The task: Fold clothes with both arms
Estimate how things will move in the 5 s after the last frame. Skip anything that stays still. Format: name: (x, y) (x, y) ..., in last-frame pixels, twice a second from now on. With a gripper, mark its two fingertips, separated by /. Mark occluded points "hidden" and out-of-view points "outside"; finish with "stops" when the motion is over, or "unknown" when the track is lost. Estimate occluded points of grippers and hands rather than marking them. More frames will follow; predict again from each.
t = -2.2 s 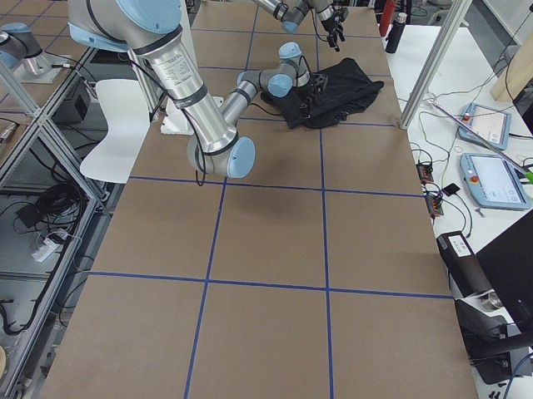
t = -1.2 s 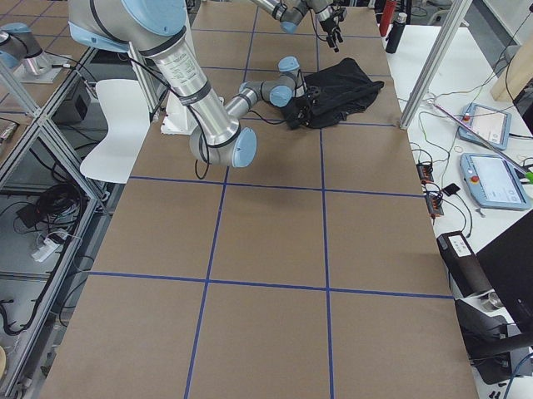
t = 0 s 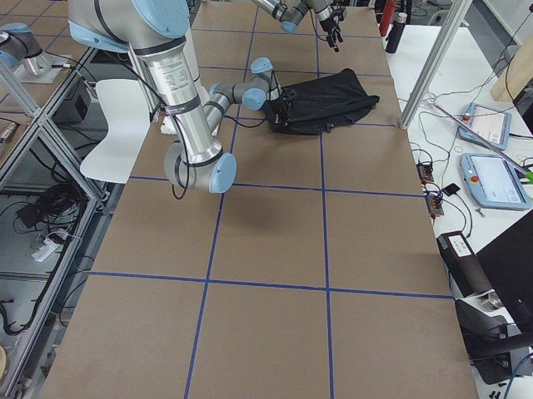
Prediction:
black shirt: (321, 103) (309, 107) (302, 110) stops
robot's right gripper: (288, 127)/(288, 127) (263, 122)/(263, 123) (253, 121)/(253, 122) (267, 110)/(264, 121) (289, 103)/(287, 114) (303, 106)/(301, 115) (303, 115)/(301, 122) (303, 115)/(301, 122) (303, 116)/(301, 123) (303, 119)/(302, 125) (306, 124)/(308, 129)

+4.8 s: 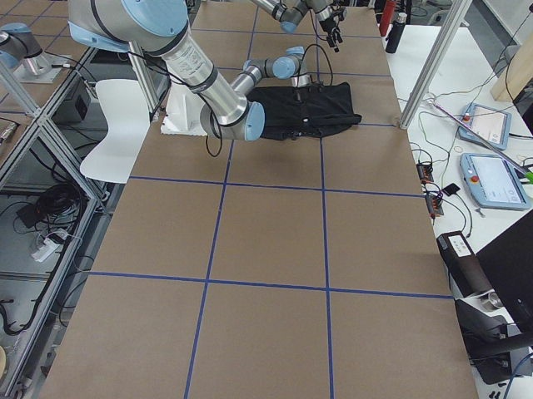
robot's right gripper: (305, 122)/(306, 127) (305, 135)/(307, 140) (303, 127)/(305, 134) (290, 111)/(291, 119) (276, 116)/(276, 123) (274, 122)/(273, 127) (275, 131)/(275, 136) (282, 124)/(283, 131) (302, 107)/(303, 116) (320, 107)/(321, 117) (325, 116)/(326, 126)

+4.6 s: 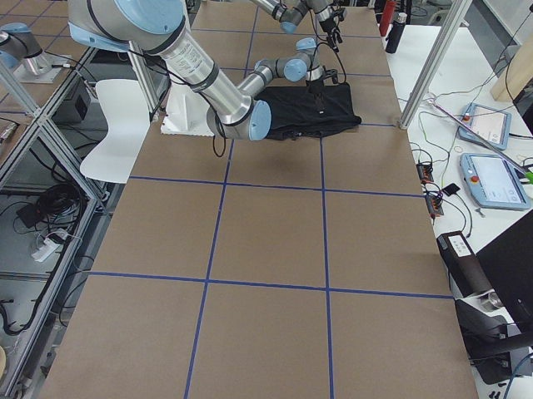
robot's left gripper: (340, 44)/(337, 53) (340, 44)/(337, 53) (340, 44)/(337, 53) (340, 44)/(337, 53) (339, 44)/(336, 52) (327, 51)/(324, 57) (297, 64)/(295, 68) (267, 76)/(266, 81) (252, 82)/(251, 89) (248, 87)/(248, 91) (246, 88)/(245, 92)
robot's right gripper: (321, 108)/(322, 117) (325, 117)/(326, 127) (326, 121)/(327, 129) (331, 128)/(333, 135) (331, 128)/(334, 135) (317, 116)/(319, 127) (292, 111)/(293, 124) (281, 109)/(281, 124) stops

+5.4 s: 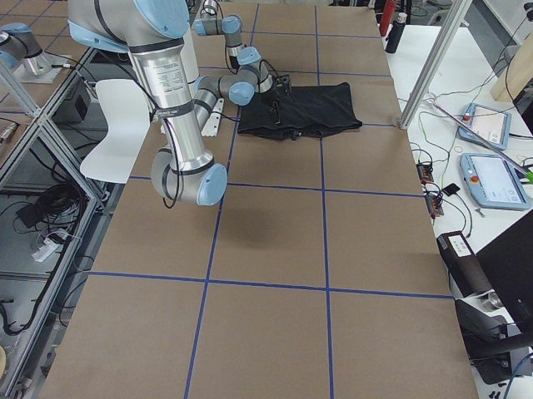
robot's right gripper: (280, 110)/(280, 125) (280, 111)/(280, 125) (275, 110)/(274, 125) (267, 112)/(263, 127) (265, 118)/(260, 129) (263, 123)/(259, 134) (262, 125)/(258, 135) (261, 127)/(257, 137) (259, 130)/(257, 134) stops

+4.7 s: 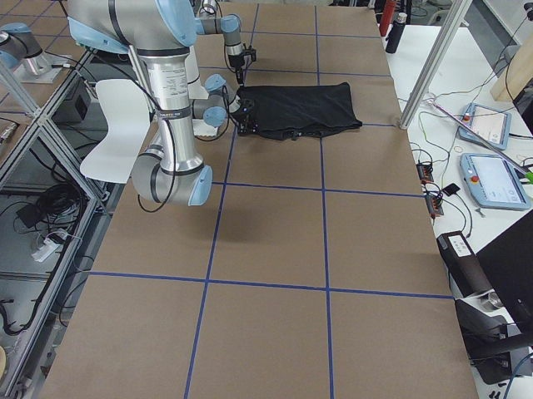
black shirt: (298, 111) (291, 107) (284, 103) (284, 102) (291, 105) (296, 106) (300, 107) stops
robot's left gripper: (242, 90)/(242, 90) (240, 83)/(240, 83) (233, 63)/(233, 63) (239, 56)/(239, 56) (258, 66)/(258, 66) (278, 59)/(278, 59) (298, 62)/(298, 62) (311, 72)/(311, 72) (317, 76)/(317, 76) (313, 62)/(313, 70) (311, 58)/(310, 67)
robot's right gripper: (258, 132)/(257, 133) (258, 126)/(257, 126) (247, 110)/(246, 110) (255, 98)/(255, 99) (275, 103)/(275, 104) (292, 104)/(291, 105) (308, 108)/(308, 108) (313, 113)/(313, 113) (319, 110)/(317, 116) (317, 96)/(314, 110) (300, 101)/(298, 112)

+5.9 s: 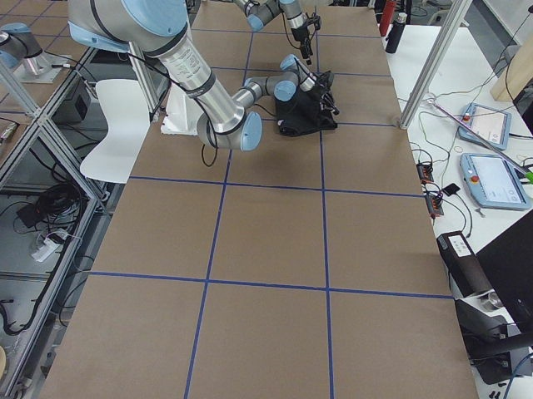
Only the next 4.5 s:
robot's left gripper: (310, 56)/(309, 65) (310, 56)/(309, 65) (307, 54)/(305, 63) (298, 45)/(295, 53) (300, 24)/(295, 33) (303, 0)/(296, 10) outside outside stops
robot's right gripper: (337, 114)/(337, 114) (340, 113)/(340, 113) (322, 115)/(321, 123) (304, 131)/(306, 146) (297, 187)/(303, 207) (270, 245)/(274, 272) (270, 251)/(270, 280) stops

